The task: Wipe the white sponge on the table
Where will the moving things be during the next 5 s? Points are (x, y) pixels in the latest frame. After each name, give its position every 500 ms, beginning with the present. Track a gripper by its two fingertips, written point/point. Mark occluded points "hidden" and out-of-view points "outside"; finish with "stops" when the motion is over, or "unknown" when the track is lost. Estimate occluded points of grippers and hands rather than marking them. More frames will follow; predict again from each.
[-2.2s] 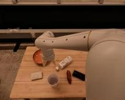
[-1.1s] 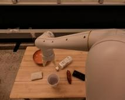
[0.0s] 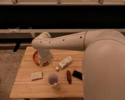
white sponge: (37, 76) (37, 76) (37, 76) (37, 76) (37, 76) (37, 76) (37, 76) (37, 75) (38, 74) (42, 71) (44, 74)
robot's right gripper: (40, 67)/(52, 64) (35, 73)/(44, 65) (33, 83)/(40, 73) (33, 82)/(41, 72) (35, 78)/(43, 70) (35, 80)/(43, 72) (35, 82)/(43, 74) (37, 81)/(42, 75) (40, 75)/(41, 75) (44, 72)/(45, 72) (47, 74)/(48, 74)

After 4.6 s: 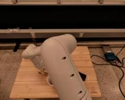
white sponge: (43, 71) (44, 75) (41, 81) (35, 81) (29, 80) hidden (39, 71) (41, 73) (41, 78) (39, 80) (33, 81)
robot's right gripper: (45, 72)/(46, 72) (47, 75)/(48, 75) (44, 82)/(44, 81) (37, 83)/(37, 82) (31, 80)/(31, 79) (32, 74)/(33, 74) (39, 71)/(39, 71) (44, 73)/(45, 72) (45, 78)/(46, 78) (42, 81)/(43, 80) (36, 81)/(37, 80)

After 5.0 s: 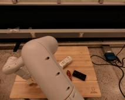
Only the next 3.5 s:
white sponge: (33, 81) hidden hidden hidden (38, 79) (36, 78) (36, 75) (38, 75)
robot's right gripper: (36, 81)/(37, 80) (32, 78)/(32, 77) (36, 71)/(36, 71) (41, 72)/(41, 71) (43, 78)/(44, 77) (38, 84)/(42, 75) (33, 82)/(41, 69) (34, 80)/(43, 68)

